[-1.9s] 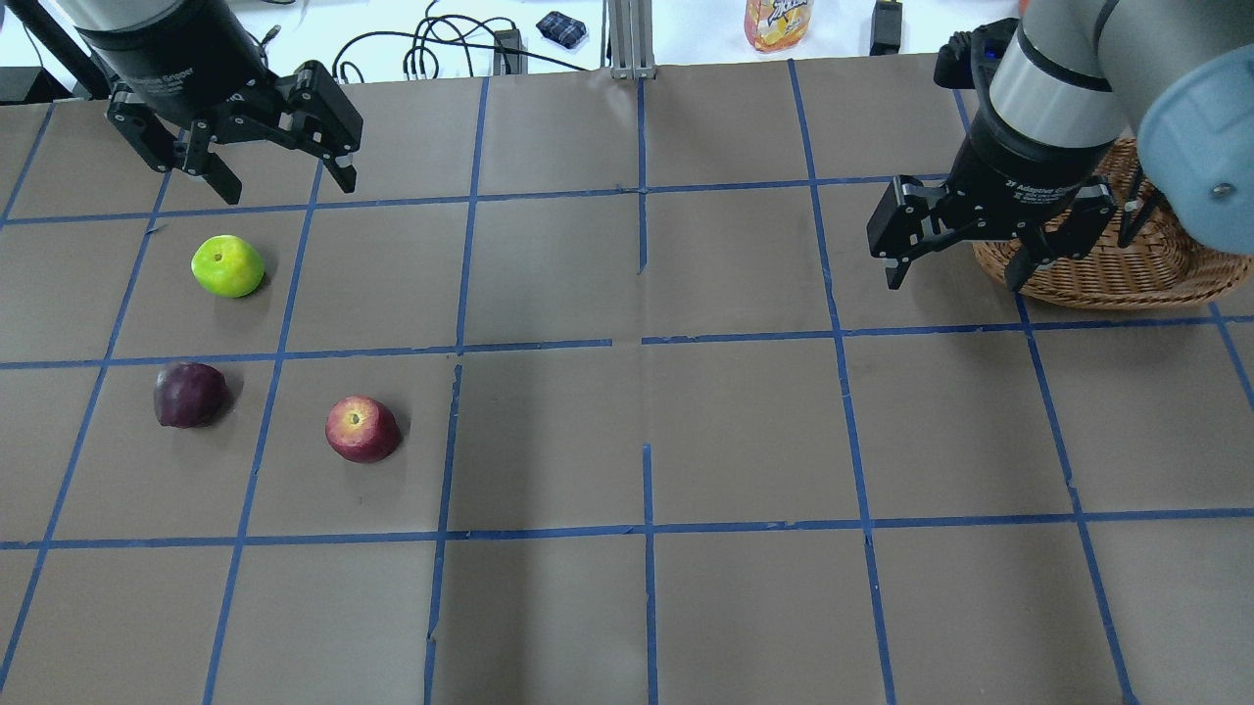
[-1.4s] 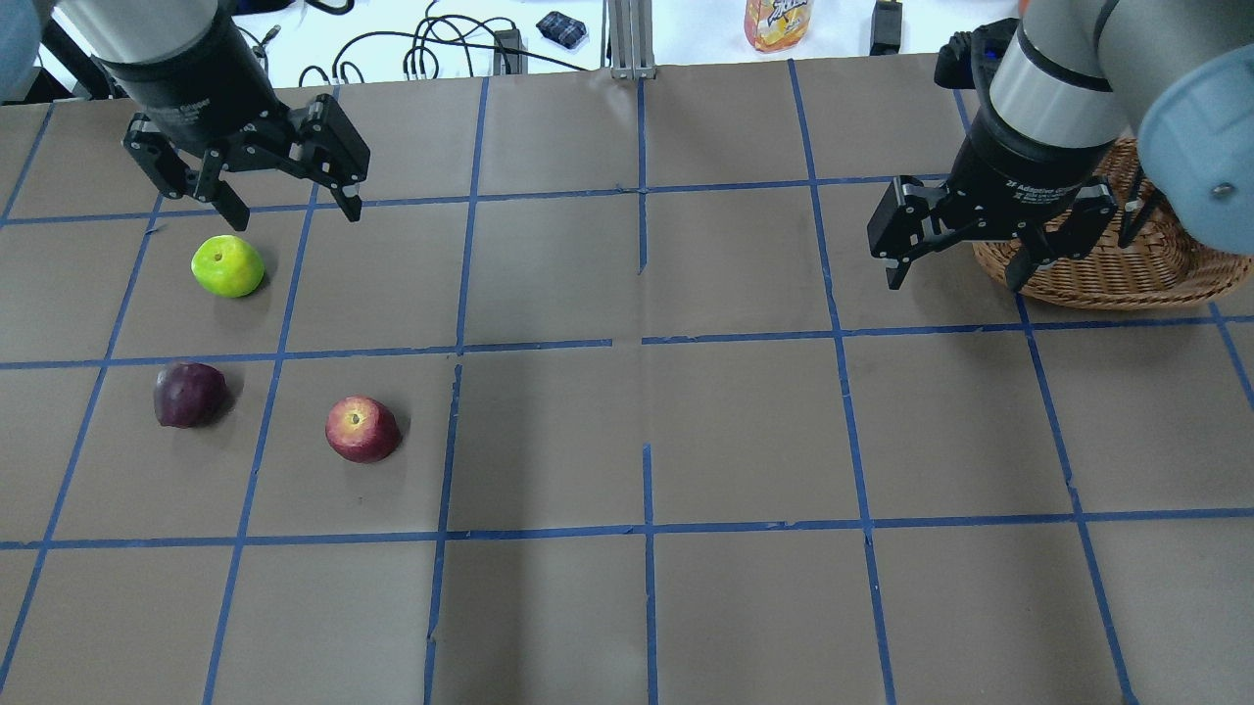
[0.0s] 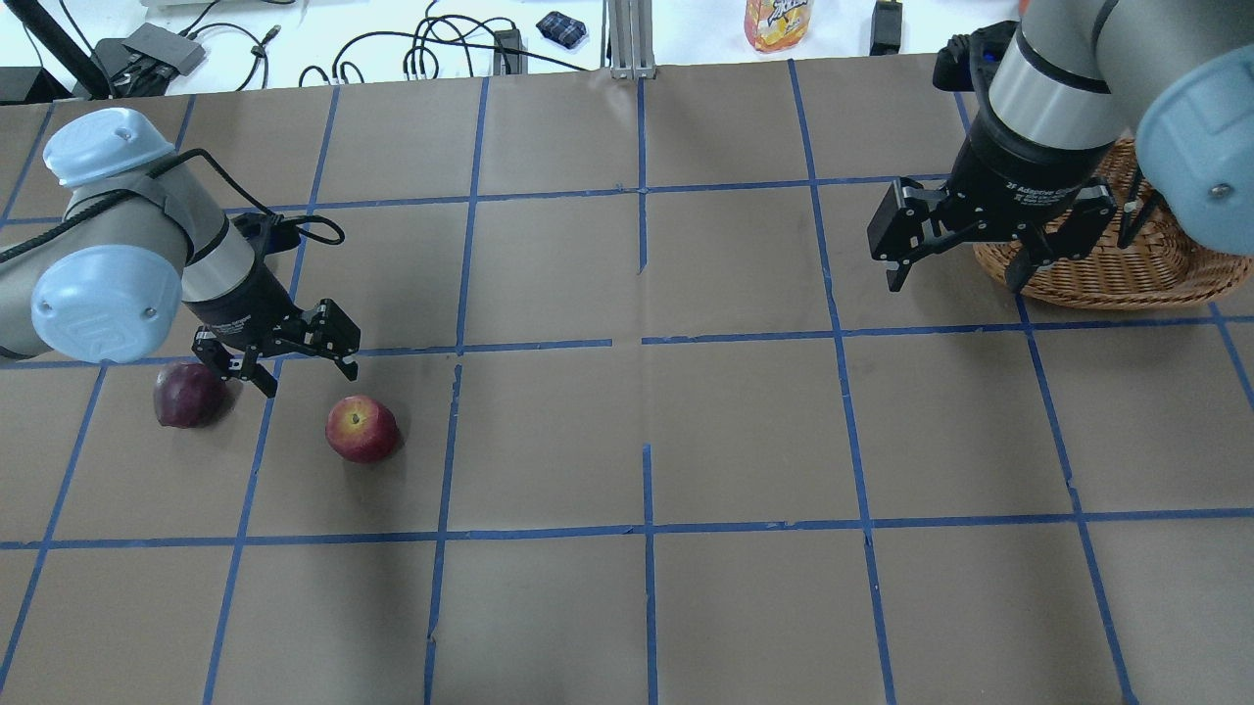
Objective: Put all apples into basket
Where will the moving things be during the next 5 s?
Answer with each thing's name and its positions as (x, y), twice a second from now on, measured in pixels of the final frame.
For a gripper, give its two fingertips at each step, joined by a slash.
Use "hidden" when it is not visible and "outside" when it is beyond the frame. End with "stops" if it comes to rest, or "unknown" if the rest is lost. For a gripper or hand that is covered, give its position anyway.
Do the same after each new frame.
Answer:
red apple: (363, 429) (363, 429) (363, 429) (421, 412) (527, 381) (602, 358) (626, 346) (649, 334) stops
robot's left gripper: (279, 390)/(353, 375) (313, 427)/(382, 410) (330, 443)/(398, 427) (340, 417)/(393, 404) (485, 365)/(538, 348) (589, 357)/(642, 341) (608, 331)/(670, 312) (505, 226)/(575, 204) (250, 223)/(327, 224) (116, 305)/(187, 306) (120, 354)/(178, 357)
robot's right gripper: (896, 283)/(1005, 284) (897, 283)/(1006, 284) (896, 283)/(1005, 284) (895, 280)/(1004, 281) (895, 275)/(1003, 276) (885, 245)/(987, 246) (865, 265)/(959, 266) (846, 272)/(936, 276) (731, 276)/(814, 288) (656, 293)/(729, 310) (634, 298)/(703, 317)

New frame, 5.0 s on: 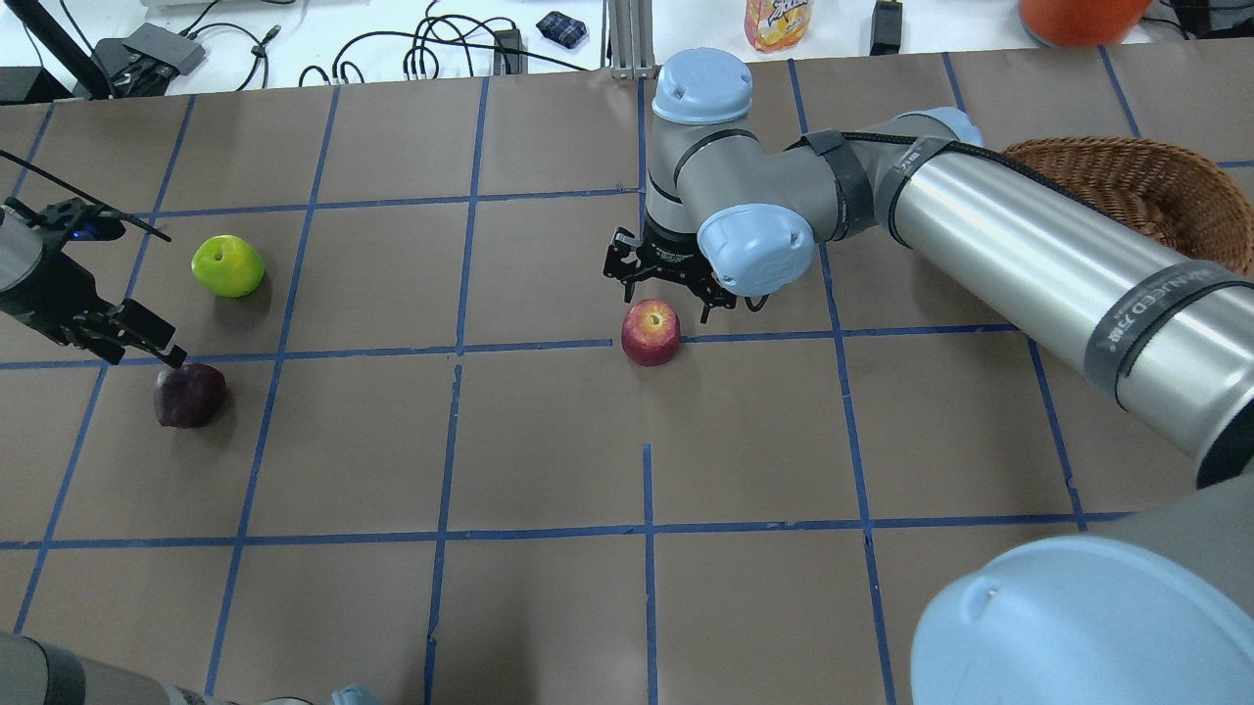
red apple: (651, 333) (651, 333) (651, 333) (651, 333) (750, 294) (864, 263) (1000, 244) (1137, 224) (1185, 222) (1185, 228) (1185, 234)
dark purple apple: (190, 396) (192, 386) (194, 375) (214, 360) (338, 317) (453, 292) (554, 298) (656, 303) (679, 311) (660, 319) (640, 326)
robot's left gripper: (123, 357)/(181, 360) (154, 383)/(211, 387) (169, 394)/(222, 396) (188, 361)/(236, 360) (286, 295)/(337, 286) (470, 297)/(524, 281) (592, 325)/(647, 304) (586, 312)/(653, 286) (439, 228)/(513, 207) (183, 207)/(255, 203) (145, 189)/(213, 193)
robot's right gripper: (634, 299)/(703, 318) (623, 302)/(690, 323) (623, 319)/(688, 338) (623, 328)/(682, 344) (665, 301)/(722, 315) (879, 258)/(948, 261) (1093, 233)/(1164, 226) (1149, 221)/(1216, 212) (1155, 230)/(1218, 217) (1153, 231)/(1230, 215) (1153, 215)/(1235, 199)

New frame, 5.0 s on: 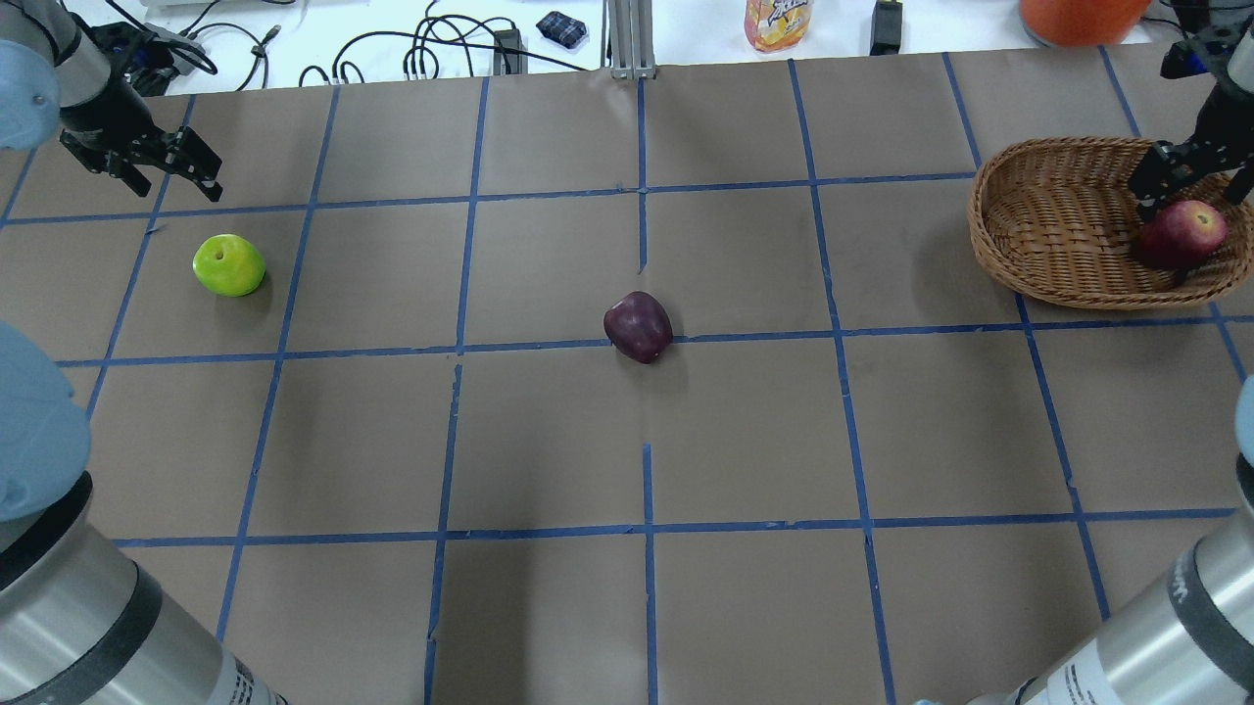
dark purple apple: (639, 327) (633, 327) (633, 327) (633, 327) (633, 327) (635, 328) (636, 329) (652, 322) (688, 308) (776, 286) (994, 244)
green apple: (229, 266) (229, 266) (229, 266) (229, 266) (229, 266) (227, 266) (223, 264) (240, 259) (281, 252) (344, 245) (464, 241)
robot's left gripper: (147, 190)/(215, 194) (169, 206)/(232, 208) (187, 227)/(248, 228) (195, 240)/(255, 241) (198, 257)/(257, 258) (185, 273)/(245, 273) (188, 283)/(248, 281) (190, 270)/(241, 264) (258, 258)/(313, 252) (306, 267)/(362, 259) (455, 258)/(512, 246)
robot's right gripper: (1146, 213)/(1228, 198) (939, 195)/(1021, 185) (738, 244)/(813, 227) (645, 267)/(713, 241) (609, 310)/(671, 282) (603, 332)/(663, 304) (604, 341)/(662, 314) (603, 333)/(660, 306) (615, 328)/(665, 311) (745, 279)/(804, 266) (997, 225)/(1066, 219)

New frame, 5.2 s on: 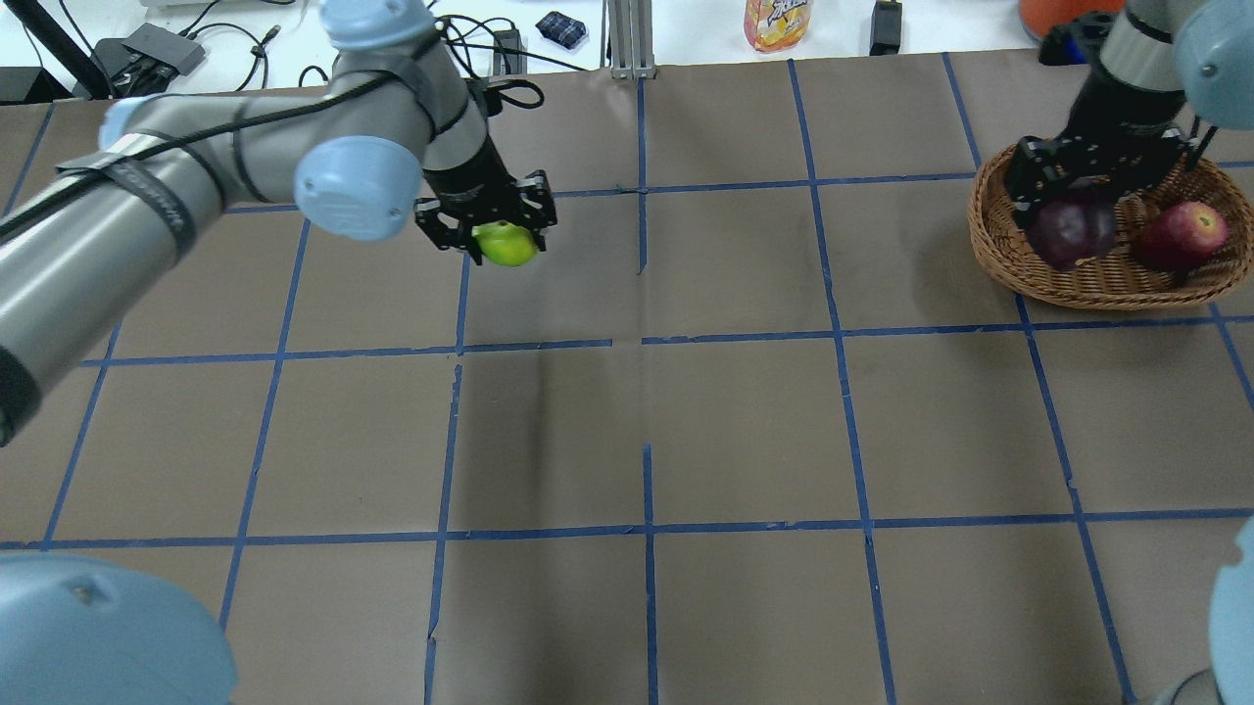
dark purple apple: (1070, 229) (1151, 235) (1145, 239) (1136, 244) (1131, 251) (1126, 257) (1125, 259) hidden hidden (1125, 259) (1125, 259)
green apple: (505, 239) (612, 279) (633, 298) (640, 306) (642, 308) (644, 309) (645, 309) (645, 309) (645, 309) (645, 309) (671, 301)
robot's left gripper: (511, 262)/(566, 248) (590, 297)/(644, 283) (616, 323)/(670, 311) (570, 256)/(641, 235) (398, 140)/(488, 129) (211, 179)/(324, 171) (238, 213)/(344, 204) (236, 237)/(343, 225) (234, 248)/(343, 232) (232, 247)/(342, 225) (244, 257)/(352, 235)
robot's right gripper: (1053, 218)/(1121, 211) (1120, 226)/(1185, 211) (1106, 236)/(1166, 220) (1100, 231)/(1166, 213) (1069, 215)/(1145, 188) (915, 212)/(992, 194) (764, 229)/(841, 232) (660, 257)/(732, 270) (619, 289)/(687, 306) (616, 306)/(682, 323) (619, 306)/(675, 321)

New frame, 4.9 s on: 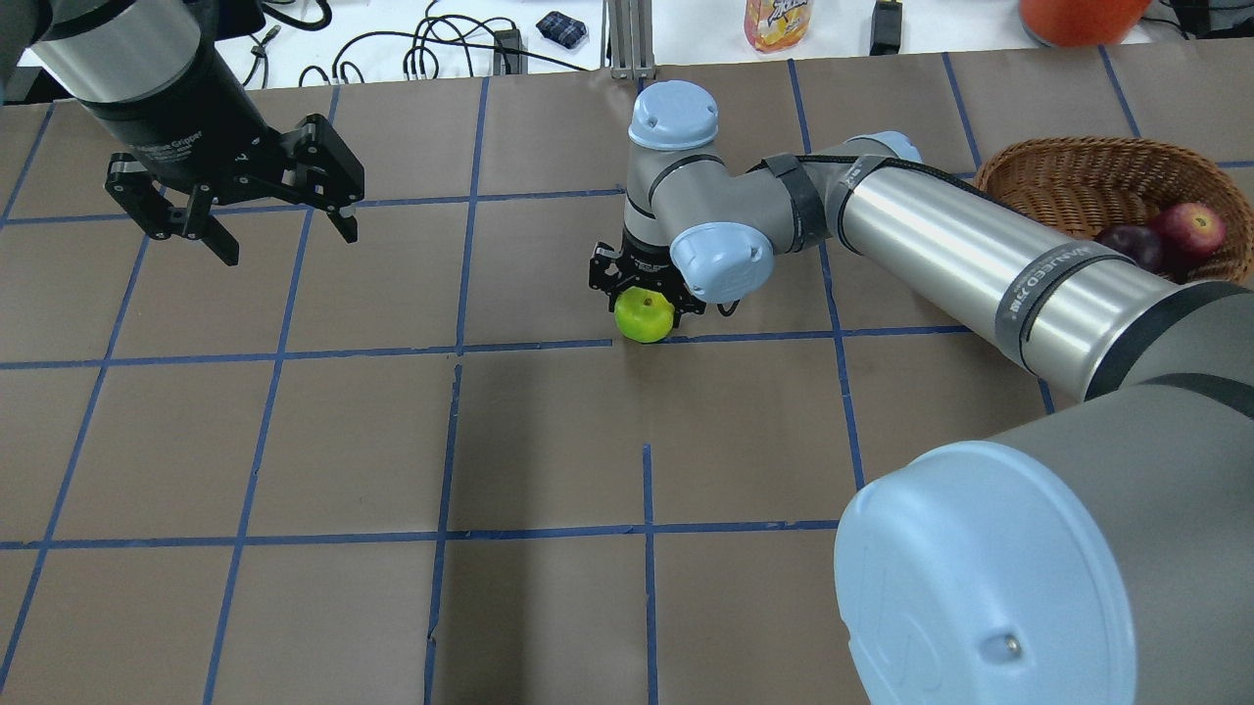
green apple: (645, 309) (775, 265) (905, 220) (1048, 190) (1073, 208) (1061, 228) (1056, 238) (1050, 247) stops
robot's left gripper: (241, 256)/(350, 234) (242, 255)/(351, 234) (242, 254)/(350, 232) (237, 251)/(347, 228) (232, 245)/(342, 222) (227, 241)/(338, 218) (223, 242)/(334, 218) (216, 240)/(328, 217) (209, 238)/(323, 215) (200, 234)/(315, 210) (201, 230)/(315, 205)
robot's right gripper: (617, 307)/(677, 323) (647, 272)/(708, 286) (845, 200)/(916, 207) (1008, 194)/(1078, 194) (1039, 209)/(1106, 207) (1026, 231)/(1090, 230) (1030, 227)/(1106, 224) (1011, 187)/(1095, 180) (901, 191)/(994, 190) (861, 255)/(963, 255) (888, 267)/(993, 269)

